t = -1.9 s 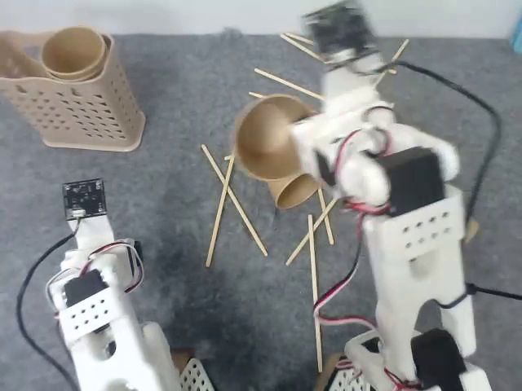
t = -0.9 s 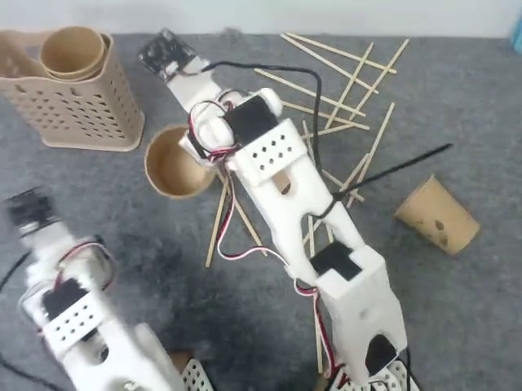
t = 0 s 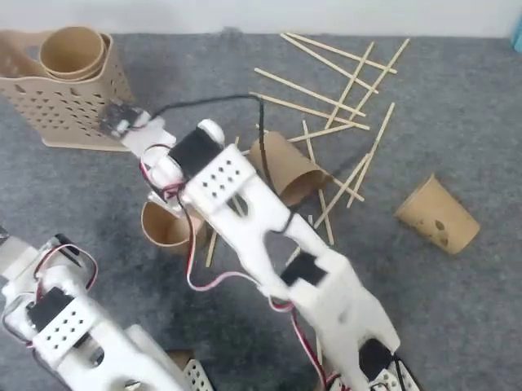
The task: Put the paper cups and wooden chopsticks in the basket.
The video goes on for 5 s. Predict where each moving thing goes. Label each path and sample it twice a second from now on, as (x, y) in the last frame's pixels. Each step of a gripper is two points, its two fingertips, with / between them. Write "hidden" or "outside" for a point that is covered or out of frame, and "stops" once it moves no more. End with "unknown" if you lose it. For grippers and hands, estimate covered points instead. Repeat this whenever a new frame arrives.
brown paper cup: (175, 220) (175, 220) (175, 220) (175, 220) (140, 161) (105, 103) (70, 44) (61, 39) (52, 34) (63, 43) (71, 50)
left gripper: (42, 251)/(59, 235) (49, 240)/(70, 226) (118, 194)/(147, 181) (145, 198)/(176, 191) (114, 152)/(137, 145) (82, 105)/(98, 99) (51, 59)/(59, 54) (44, 50)/(51, 46) (37, 42)/(44, 38) (16, 41)/(26, 27) (7, 55)/(20, 34)
right gripper: (178, 209)/(196, 191) (249, 186)/(270, 165) (387, 243)/(412, 228) (393, 254)/(417, 250) (391, 254)/(415, 250) (390, 254)/(414, 250) (388, 254)/(412, 250) (388, 254)/(412, 250) (388, 254)/(412, 250) (388, 254)/(411, 250) (383, 249)/(408, 243)

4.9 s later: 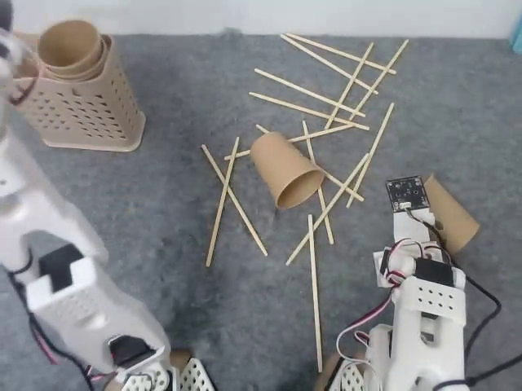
brown paper cup: (286, 169) (286, 169) (286, 169) (286, 169) (286, 169) (286, 169) (275, 171) (280, 184) (289, 205) (294, 207) (294, 206)
left gripper: (0, 39)/(11, 18) (35, 117)/(54, 98) (69, 195)/(96, 178) (88, 228)/(117, 214) (90, 229)/(118, 215) (90, 229)/(119, 215) (90, 229)/(119, 215) (90, 229)/(119, 215) (90, 230)/(120, 216) (92, 230)/(121, 217) (104, 228)/(135, 218)
right gripper: (387, 254)/(411, 250) (364, 230)/(394, 215) (340, 206)/(377, 181) (311, 189)/(348, 159) (300, 191)/(334, 166) (302, 184)/(329, 155) (296, 182)/(308, 171) (300, 179)/(309, 172) (303, 192)/(312, 185) (303, 184)/(321, 175) (345, 199)/(369, 191)

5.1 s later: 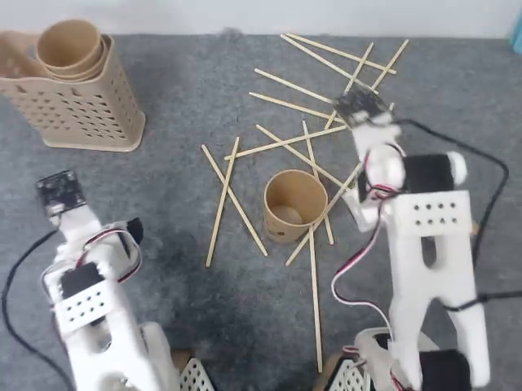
brown paper cup: (294, 206) (294, 206) (294, 206) (290, 206) (301, 206) (294, 206) (294, 206) (260, 181) (157, 104) (59, 30) (46, 24)
left gripper: (107, 227)/(138, 218) (181, 207)/(212, 208) (255, 187)/(285, 198) (261, 187)/(274, 194) (252, 177)/(264, 181) (248, 159)/(277, 167) (260, 191)/(272, 196) (230, 174)/(238, 177) (133, 112)/(142, 111) (42, 50)/(50, 46) (30, 34)/(38, 30)
right gripper: (356, 204)/(380, 195) (367, 229)/(389, 224) (378, 254)/(398, 252) stops

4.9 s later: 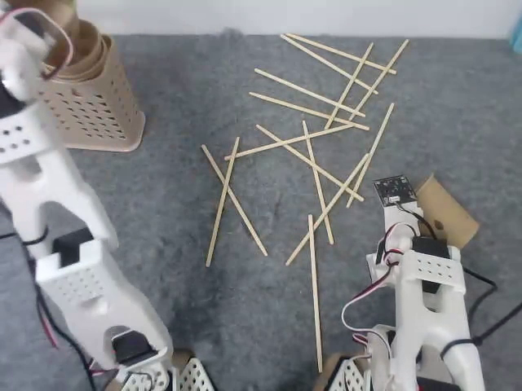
brown paper cup: (45, 22) (51, 32) (64, 42) (66, 44) (67, 46) stops
left gripper: (29, 32)/(36, 28) (37, 44)/(44, 40) (43, 47)/(53, 41) (25, 46)/(39, 35) (7, 51)/(24, 34) (1, 82)/(9, 62) (0, 69)/(11, 58) (44, 77)/(53, 72) (42, 59)/(49, 56) (50, 61)/(56, 57) (52, 63)/(59, 60)

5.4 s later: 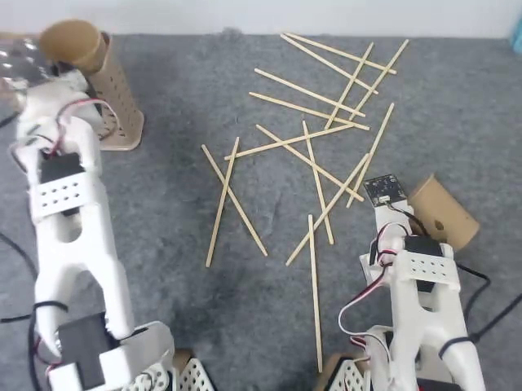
brown paper cup: (439, 215) (439, 215) (439, 215) (444, 221) (450, 228) (460, 241) (480, 303) (480, 291) (481, 295) (478, 291) (402, 230)
left gripper: (53, 65)/(60, 62) (80, 134)/(92, 131) (106, 203)/(123, 200) (114, 212)/(131, 209) (122, 221)/(139, 219) (128, 229)/(145, 227) stops
right gripper: (371, 256)/(391, 252) (383, 248)/(404, 245) (394, 240)/(416, 239) (416, 228)/(433, 226) (437, 215)/(450, 213) (465, 212)/(473, 211) (507, 295)/(514, 298) (501, 291)/(512, 294) (501, 290)/(513, 293) (506, 287)/(515, 290) (428, 225)/(437, 225)

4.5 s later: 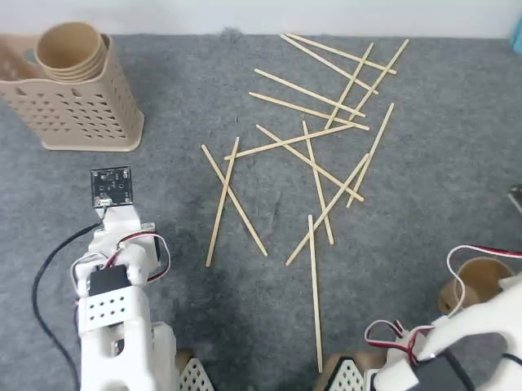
brown paper cup: (478, 291) (402, 230) (326, 169) (250, 108) (215, 143) (194, 187) (187, 188) (187, 188) (187, 188) (187, 188) (188, 184)
left gripper: (128, 229)/(145, 227) (128, 229)/(145, 227) (128, 229)/(145, 227) (128, 229)/(145, 227) (100, 226)/(117, 221) (63, 226)/(79, 217) (63, 226)/(79, 215) (70, 221)/(87, 211) (83, 201)/(103, 193) (116, 178)/(141, 173) (152, 179)/(171, 177)
right gripper: (506, 287)/(515, 290) (428, 225)/(437, 225) (350, 162)/(359, 160) (272, 100)/(281, 95) (232, 136)/(241, 129) (208, 176)/(216, 169) (197, 179)/(214, 165) (260, 178)/(281, 164) (325, 208)/(348, 196) (365, 258)/(386, 250) (365, 266)/(386, 257)

